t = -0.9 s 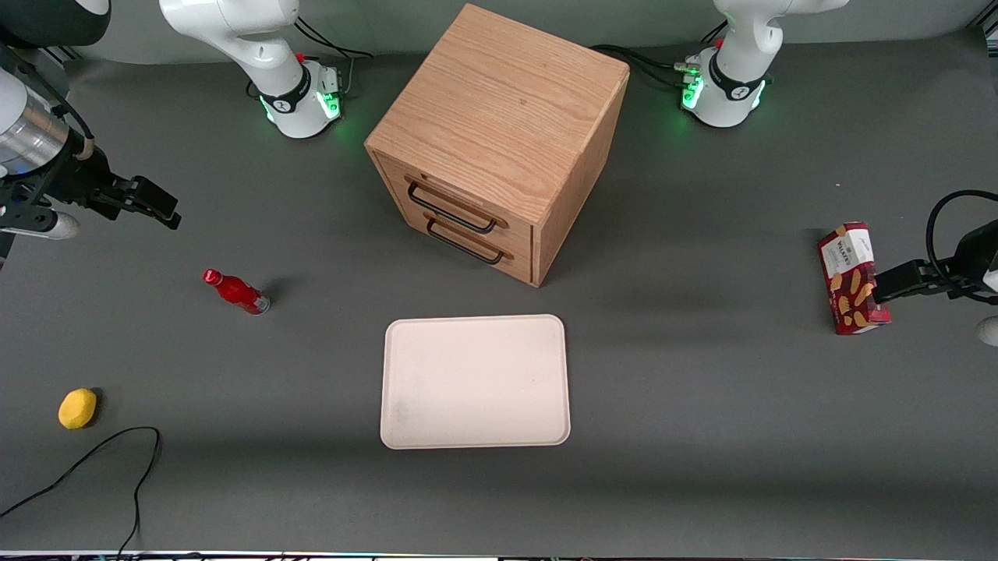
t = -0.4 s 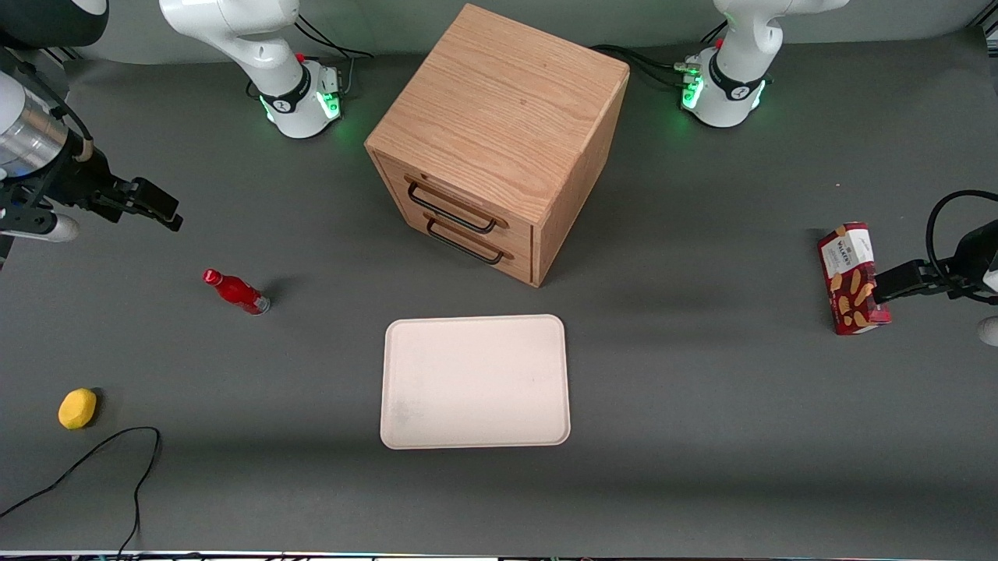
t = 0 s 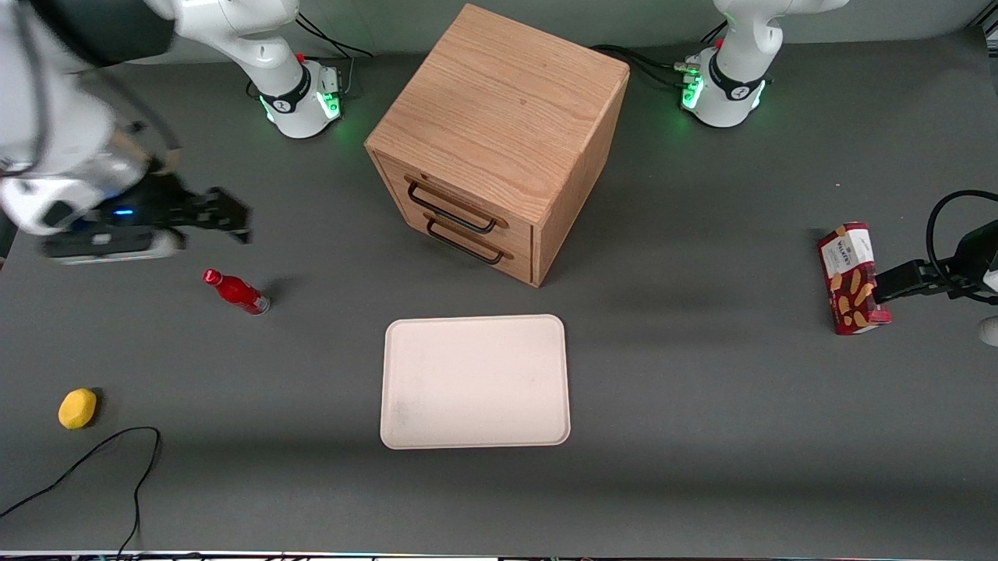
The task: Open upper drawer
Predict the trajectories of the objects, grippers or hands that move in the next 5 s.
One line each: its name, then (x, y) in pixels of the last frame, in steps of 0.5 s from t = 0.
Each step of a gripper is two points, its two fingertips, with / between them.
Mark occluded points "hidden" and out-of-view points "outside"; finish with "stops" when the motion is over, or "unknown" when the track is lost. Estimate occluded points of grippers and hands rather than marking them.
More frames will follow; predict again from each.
wooden upper drawer: (487, 153) (487, 153) (487, 153) (487, 153) (487, 153) (487, 153) (480, 163) (466, 189) (453, 211) (441, 230) (429, 248)
gripper: (190, 244)/(249, 238) (324, 230)/(378, 200) (378, 233)/(412, 186) (400, 238)/(428, 193) (415, 243)/(441, 200) (418, 246)/(444, 204) (425, 258)/(450, 217) (402, 284)/(428, 242) (378, 311)/(407, 269) (362, 340)/(393, 298) (345, 361)/(379, 320)

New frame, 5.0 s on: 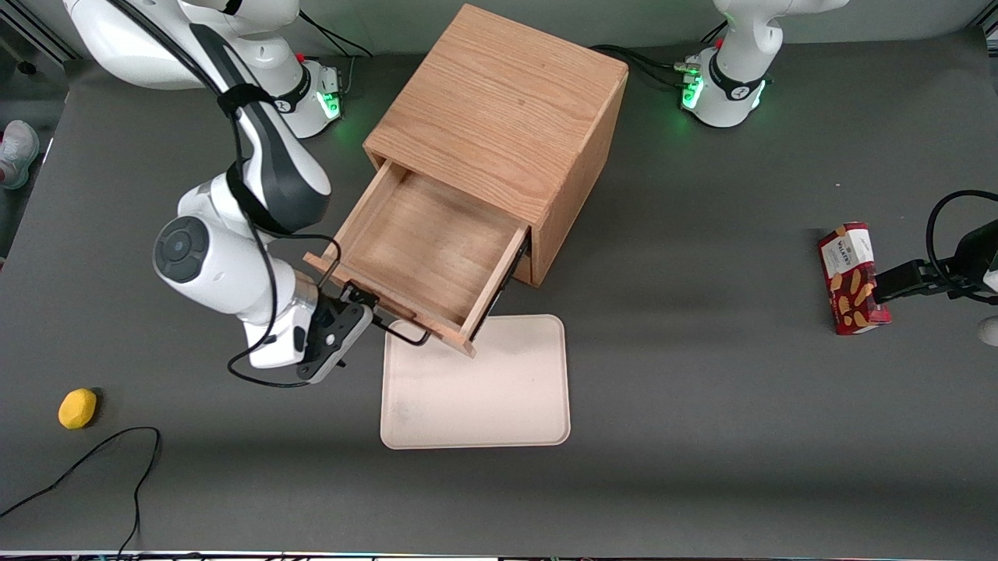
wooden upper drawer: (429, 249) (421, 260) stops
gripper: (344, 362)/(378, 321) (325, 377)/(362, 337) (274, 399)/(319, 358) (150, 299)/(207, 276) (118, 225)/(176, 223) (119, 225)/(177, 224) (108, 259)/(167, 257) (157, 370)/(212, 351) (247, 411)/(291, 375) (180, 344)/(237, 336) (127, 257)/(185, 259)

